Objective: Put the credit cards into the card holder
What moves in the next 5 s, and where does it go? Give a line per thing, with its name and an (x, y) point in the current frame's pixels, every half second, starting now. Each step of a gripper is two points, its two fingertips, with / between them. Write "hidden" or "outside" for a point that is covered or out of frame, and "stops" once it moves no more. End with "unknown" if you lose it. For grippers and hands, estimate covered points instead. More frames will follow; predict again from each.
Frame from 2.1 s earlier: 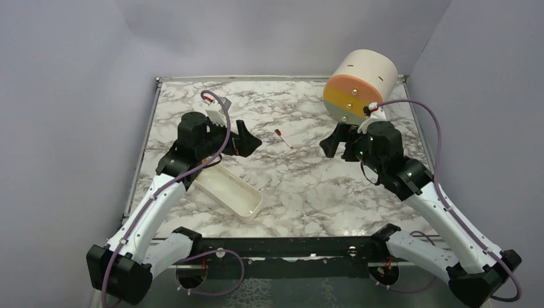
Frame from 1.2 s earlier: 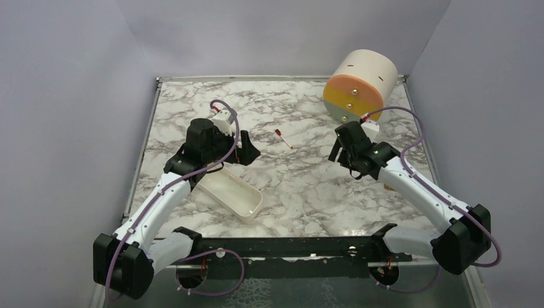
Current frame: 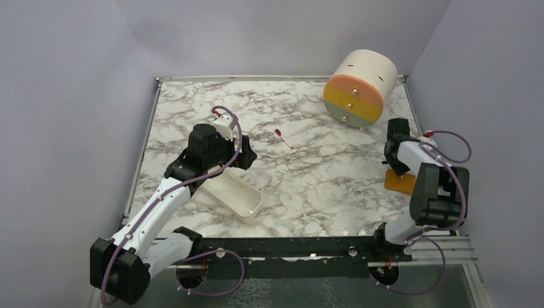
orange card holder: (400, 182) (400, 182) (396, 178) (370, 174) (328, 170) (320, 169) (320, 169) (319, 168) (314, 168) (308, 165) (306, 170)
robot's left gripper: (235, 149)/(256, 155) (234, 148)/(256, 155) (234, 148)/(256, 155) (234, 147)/(255, 154) (232, 146)/(253, 153) (231, 146)/(253, 153) (231, 148)/(253, 155) (234, 150)/(254, 157) (254, 154)/(269, 159) (280, 160)/(292, 163) (294, 165)/(305, 169)
robot's right gripper: (396, 162)/(402, 173) (401, 165)/(409, 178) (393, 165)/(403, 177) (364, 154)/(376, 163) (311, 156)/(324, 158) (316, 163)/(328, 166) (325, 172)/(336, 178) (325, 171)/(330, 174) (324, 170)/(325, 171) (317, 166)/(318, 166) (314, 168)/(315, 168)

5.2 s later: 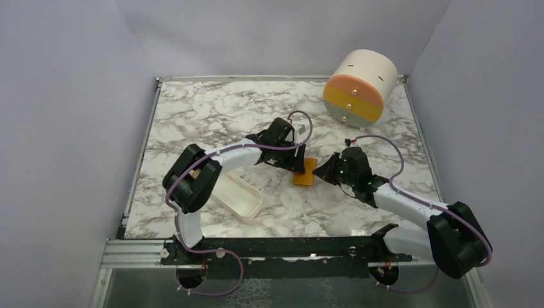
robot's left gripper: (293, 168)/(304, 172) (295, 171)/(303, 174) (292, 168)/(292, 168) (291, 165)/(293, 166) (289, 171)/(289, 171) (291, 172)/(291, 172) (290, 175)/(293, 175) (299, 168)/(307, 170) (298, 175)/(308, 177) (299, 174)/(305, 177) (300, 174)/(304, 176)

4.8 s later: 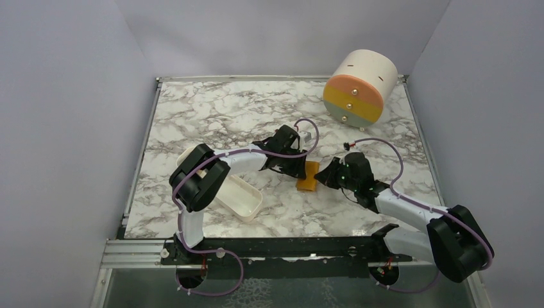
robot's left gripper: (300, 174)/(304, 176) (300, 173)/(303, 175) (291, 168)/(292, 169) (303, 171)/(310, 174) (302, 177)/(310, 180) (307, 176)/(307, 176) (299, 172)/(299, 172) (305, 167)/(305, 167) stops
robot's right gripper: (315, 176)/(316, 177) (317, 176)/(318, 177) (320, 180)/(321, 180) (317, 180)/(318, 180) (317, 180)/(318, 180) (317, 179)/(318, 179) (318, 182)/(321, 182) (312, 176)/(323, 178) (309, 177)/(319, 179) (316, 178)/(322, 180) (323, 173)/(330, 174)

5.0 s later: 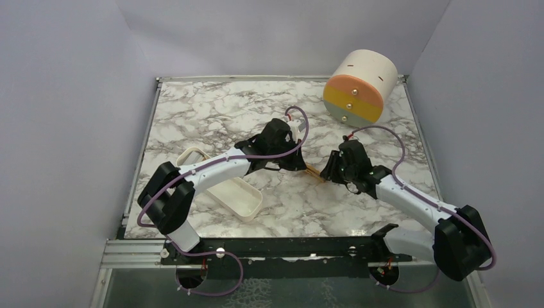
orange card holder: (315, 174) (315, 163) (315, 163) (317, 164) (319, 176) (322, 185) (318, 186) (316, 186) (312, 188) (309, 191) (307, 190)
robot's left gripper: (305, 166)/(305, 166) (298, 168)/(298, 168) (292, 164)/(297, 165) (292, 162)/(302, 164) (292, 168)/(302, 170) (302, 182)/(312, 184) (299, 184)/(311, 187) (303, 181)/(308, 183) (307, 174)/(307, 174) stops
robot's right gripper: (323, 173)/(330, 175) (325, 171)/(333, 172) (319, 157)/(333, 158) (310, 149)/(324, 149) (313, 166)/(326, 167) (319, 180)/(332, 182) (319, 190)/(327, 192) (319, 190)/(326, 192) (315, 178)/(330, 179) (312, 184)/(324, 188) (310, 180)/(320, 186)

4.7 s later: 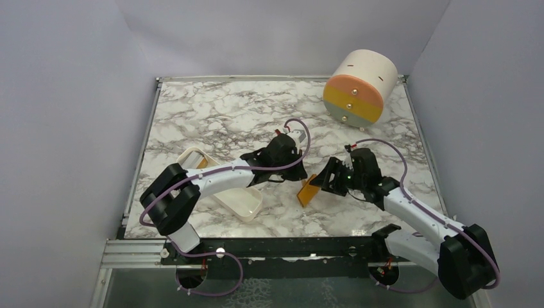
orange card holder: (309, 191) (305, 190) (304, 185) (302, 182) (301, 181) (298, 180) (309, 176) stops
robot's left gripper: (306, 176)/(306, 176) (307, 173)/(307, 173) (294, 164)/(294, 164) (282, 168)/(282, 168) (277, 172)/(277, 172) (277, 174)/(277, 174) (280, 168)/(287, 169) (293, 171)/(301, 172) (297, 177)/(298, 177) stops
robot's right gripper: (311, 182)/(321, 188) (312, 181)/(319, 186) (312, 186)/(318, 190) (311, 187)/(317, 191) (314, 190)/(318, 192) (314, 186)/(315, 187) (322, 181)/(323, 181) (323, 181)/(324, 182) (321, 180)/(322, 181) (316, 181)/(316, 182) (321, 183)/(326, 185)

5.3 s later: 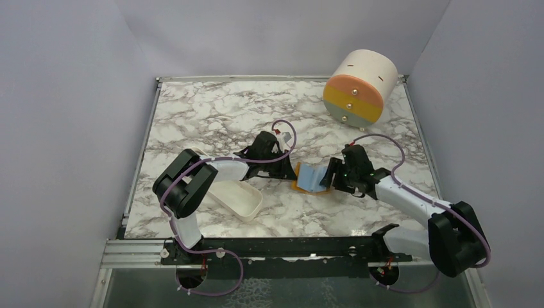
robot's right gripper: (322, 183)/(336, 187) (325, 181)/(332, 183) (325, 179)/(327, 180) (320, 180)/(321, 181) stops

